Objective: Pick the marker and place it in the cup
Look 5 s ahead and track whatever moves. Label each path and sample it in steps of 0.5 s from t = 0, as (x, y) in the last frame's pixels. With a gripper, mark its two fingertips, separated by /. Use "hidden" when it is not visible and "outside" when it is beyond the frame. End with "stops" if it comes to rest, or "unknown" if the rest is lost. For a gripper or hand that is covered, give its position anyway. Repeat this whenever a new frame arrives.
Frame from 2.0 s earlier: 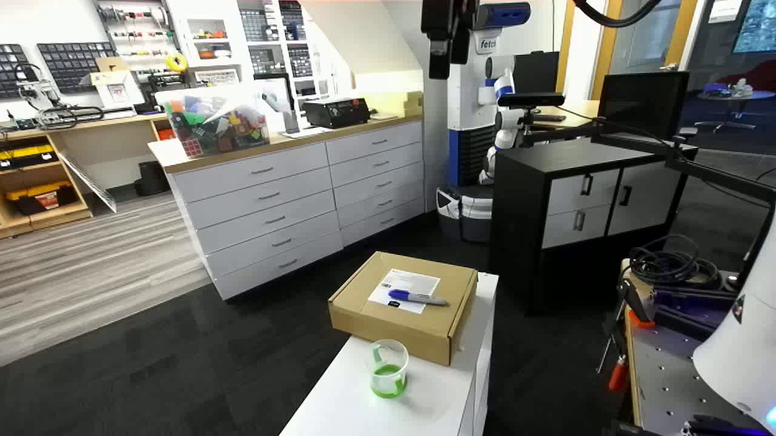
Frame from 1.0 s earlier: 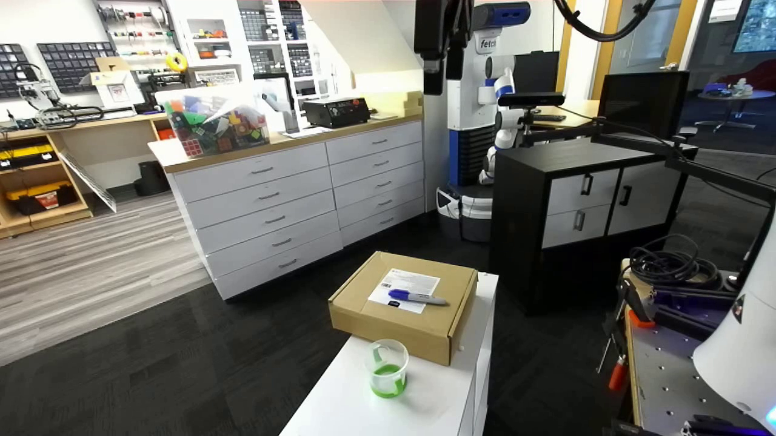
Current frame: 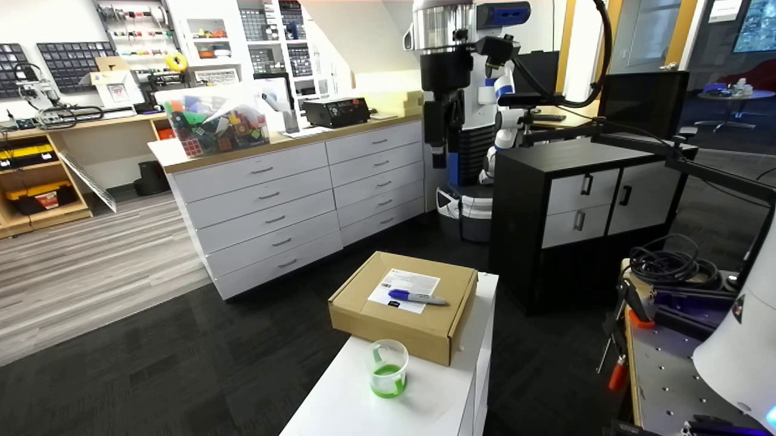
gripper: (453, 152)/(440, 167) (465, 166)/(453, 182) (463, 172)/(452, 188) (458, 202)/(448, 221) (455, 225)/(448, 245) (455, 249)/(449, 271) (449, 263)/(442, 284) (441, 271)/(434, 292) (436, 283)/(429, 305) (438, 290)/(431, 311) (434, 294)/(430, 308)

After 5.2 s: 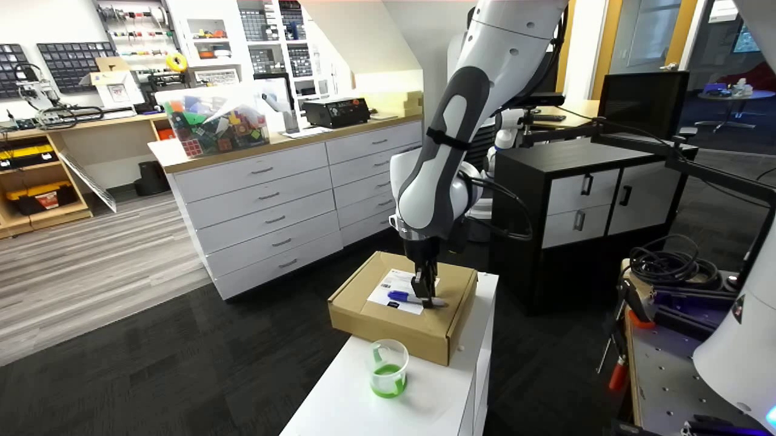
grey marker with blue cap: (417, 299) (414, 296) (410, 286) (415, 265) (420, 286) (426, 307) (423, 326) (410, 341) (400, 352) (395, 356) (395, 356)
gripper: (431, 296)/(428, 305) (428, 296)/(426, 301) (425, 287)/(423, 292) (431, 263)/(428, 269) (438, 267)/(436, 273) (441, 290)/(442, 298) (437, 317)/(440, 325) (419, 326)/(423, 335) (410, 338)/(414, 347) (398, 326)/(411, 351) (383, 298)/(392, 332)

